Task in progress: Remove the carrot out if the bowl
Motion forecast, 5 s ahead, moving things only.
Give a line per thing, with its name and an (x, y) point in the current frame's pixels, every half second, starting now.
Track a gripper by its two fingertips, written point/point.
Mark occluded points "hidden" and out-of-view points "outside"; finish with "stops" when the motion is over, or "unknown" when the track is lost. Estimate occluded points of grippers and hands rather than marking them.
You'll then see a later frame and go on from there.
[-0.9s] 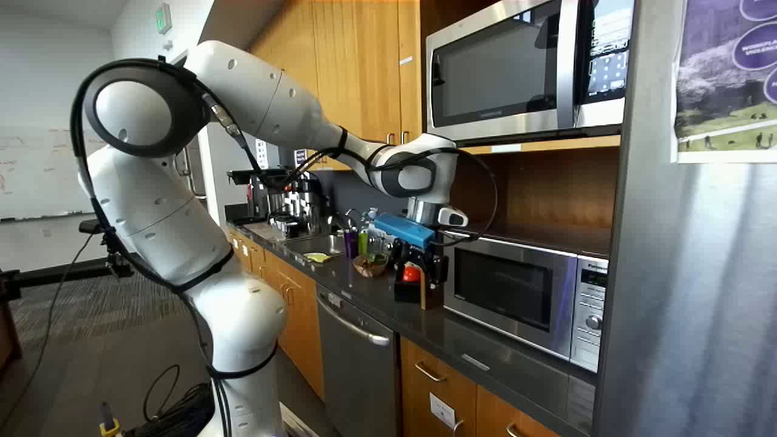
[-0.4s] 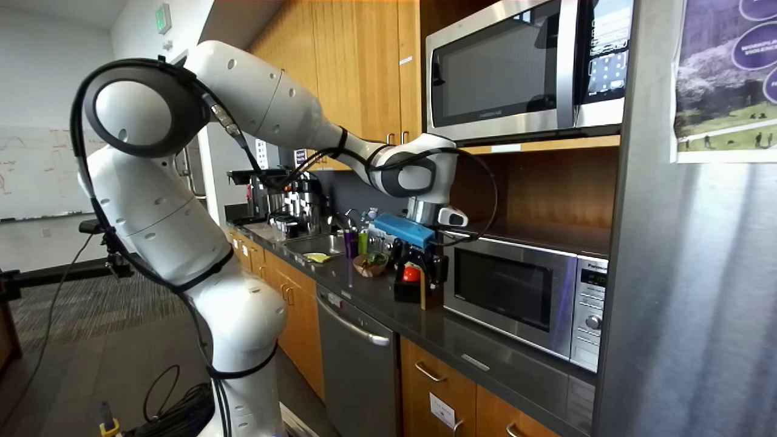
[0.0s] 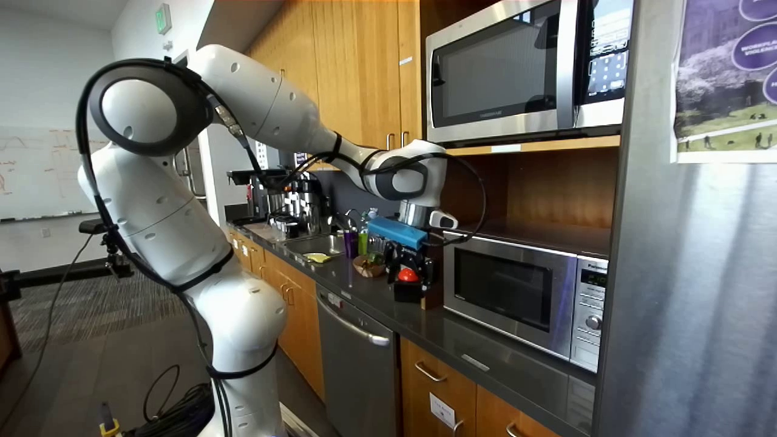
gripper: (420, 298)/(392, 284) (396, 300)/(368, 290) (372, 293)/(343, 288) (356, 291)/(326, 289) (356, 281)/(329, 281) (364, 272)/(339, 274) (367, 266)/(344, 268) (367, 262)/(346, 265) (370, 262)/(350, 265) (375, 261)/(356, 266) (376, 265)/(366, 268)

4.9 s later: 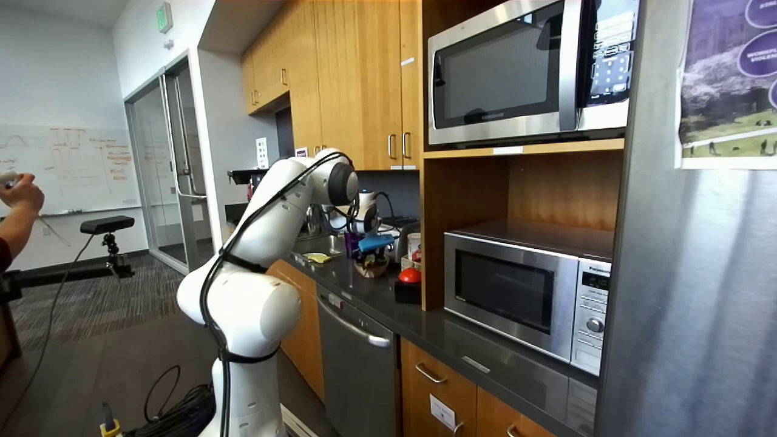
orange toy carrot with green leaves: (371, 259) (368, 256) (364, 252) (362, 250) (372, 248) (382, 251) (392, 260) (394, 269) (389, 276) (385, 283) (385, 283)
gripper: (376, 265)/(364, 268) (372, 264)/(371, 264) (368, 257)/(366, 258) (370, 245)/(368, 246) (379, 239)/(378, 240) (390, 246)/(388, 247) (401, 256)/(399, 257) (402, 262)/(401, 263) (404, 262)/(394, 267) (408, 256)/(389, 266) (400, 259)/(377, 264)

